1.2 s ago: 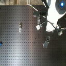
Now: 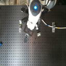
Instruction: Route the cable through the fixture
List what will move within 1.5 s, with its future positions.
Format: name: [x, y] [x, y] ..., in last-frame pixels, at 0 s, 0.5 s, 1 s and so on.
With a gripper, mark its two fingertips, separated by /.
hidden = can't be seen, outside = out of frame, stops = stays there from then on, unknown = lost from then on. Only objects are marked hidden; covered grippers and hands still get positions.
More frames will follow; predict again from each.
white cable with colored markers: [42, 20] [42, 19] [41, 19] [41, 19]
robot's right gripper: [35, 20]/[35, 19] [34, 19]/[34, 18] [34, 18]/[34, 17] [33, 18]/[33, 18]

